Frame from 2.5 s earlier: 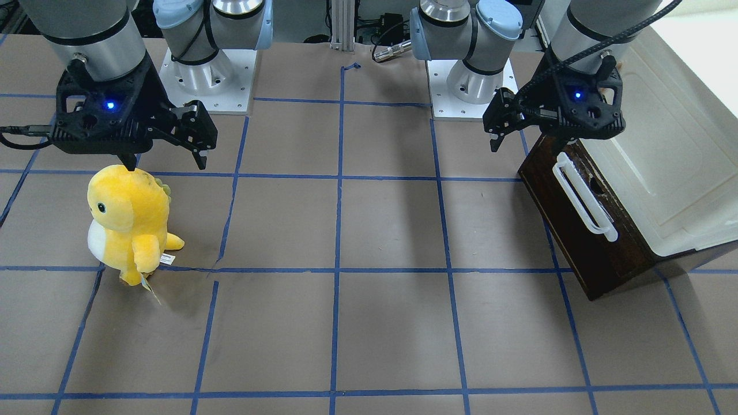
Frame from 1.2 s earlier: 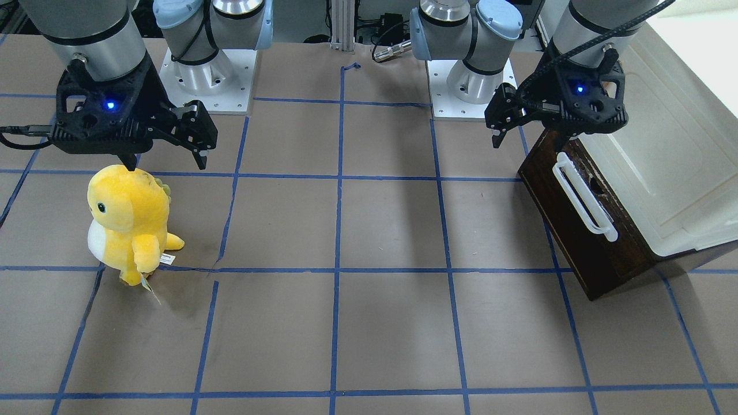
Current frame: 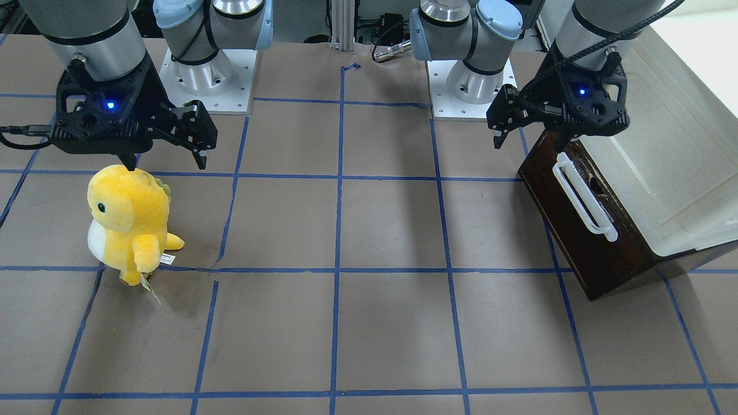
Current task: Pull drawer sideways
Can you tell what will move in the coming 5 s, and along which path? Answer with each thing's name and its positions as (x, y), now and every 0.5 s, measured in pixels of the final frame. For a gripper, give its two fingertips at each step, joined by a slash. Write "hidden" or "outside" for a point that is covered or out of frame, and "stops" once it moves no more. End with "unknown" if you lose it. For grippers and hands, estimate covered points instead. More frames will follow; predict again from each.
robot's left gripper: (553, 149)/(498, 146) (557, 152)/(501, 149) (565, 162)/(511, 161) (567, 175)/(517, 188) (556, 187)/(512, 210) (561, 195)/(521, 220) (576, 201)/(537, 226) (575, 201)/(539, 226) (580, 201)/(548, 223) (580, 197)/(550, 219) (578, 195)/(552, 213)

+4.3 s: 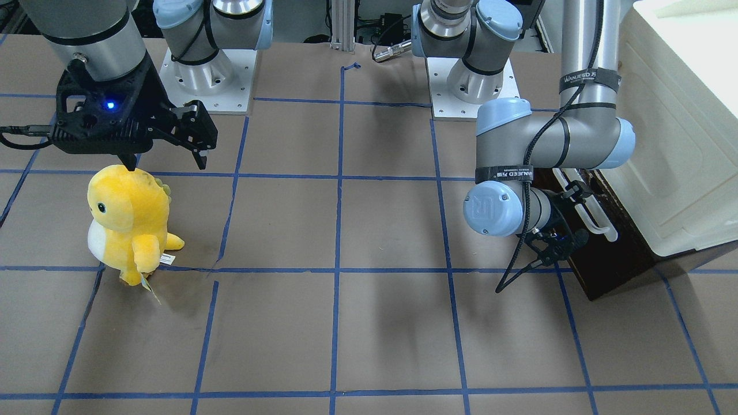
robot's left gripper: (580, 198)/(549, 220) (579, 196)/(551, 216) (580, 192)/(554, 211) (580, 191)/(555, 209) (579, 192)/(557, 207) (582, 192)/(561, 207) (583, 193)/(563, 206) (580, 195)/(568, 203) stops

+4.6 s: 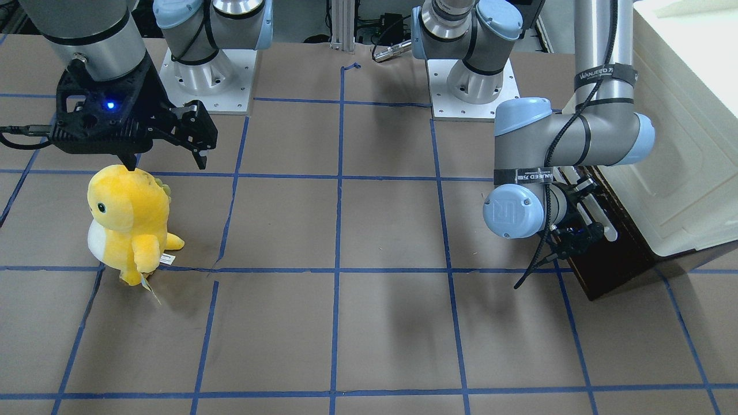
dark wooden drawer with white handle: (640, 197) (638, 198) (637, 199) (633, 200) (624, 201) (616, 202) (614, 202) (612, 202) (606, 202) (601, 203) (596, 205)
robot's left gripper: (579, 195)/(572, 199) (577, 196)/(570, 201) (575, 197)/(568, 201) (571, 199)/(564, 204) (562, 199)/(555, 204) (552, 199)/(546, 204) (553, 197)/(547, 202) (548, 197)/(541, 202) (543, 198)/(536, 203) (538, 201)/(531, 206) (532, 204)/(526, 209)

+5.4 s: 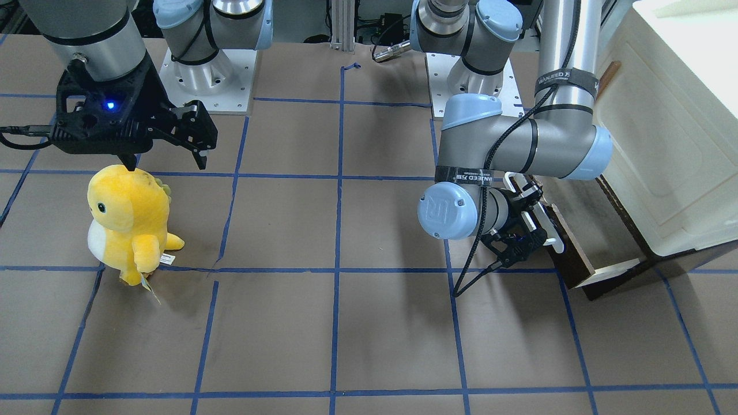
dark wooden drawer with white handle: (593, 206) (585, 208) (578, 210) (573, 211) stops
robot's left gripper: (526, 207)/(520, 212) (518, 211)/(512, 216) (512, 213)/(506, 218) (508, 213)/(500, 219) (520, 198)/(485, 225) (516, 190)/(473, 217) (519, 190)/(467, 209) (536, 188)/(480, 199) (552, 179)/(494, 181) (547, 159)/(489, 157) (543, 143)/(486, 141)

